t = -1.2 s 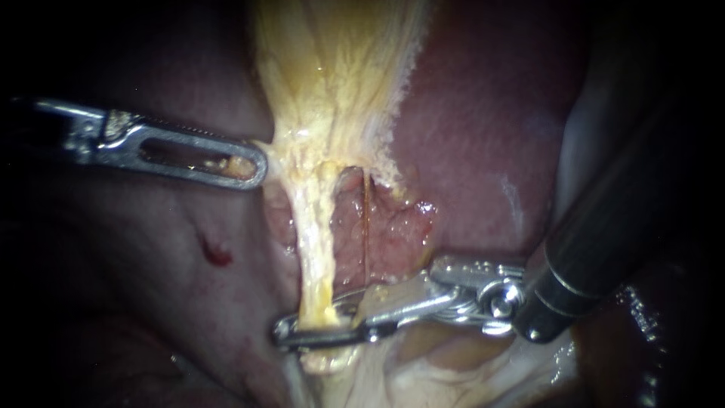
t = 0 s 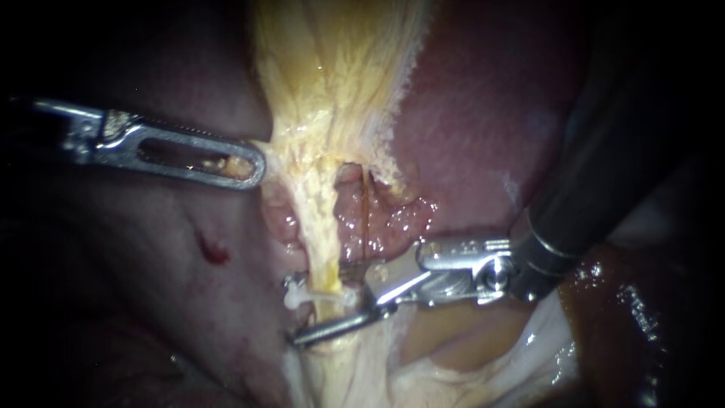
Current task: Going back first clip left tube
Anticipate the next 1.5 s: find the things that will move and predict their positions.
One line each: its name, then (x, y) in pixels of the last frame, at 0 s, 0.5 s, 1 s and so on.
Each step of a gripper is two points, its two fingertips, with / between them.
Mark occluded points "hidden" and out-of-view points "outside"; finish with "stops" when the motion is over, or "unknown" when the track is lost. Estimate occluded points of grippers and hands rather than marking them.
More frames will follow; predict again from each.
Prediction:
right gripper: (285, 280)/(292, 339) (340, 247)/(348, 311) (395, 215)/(405, 283) (428, 192)/(438, 261)

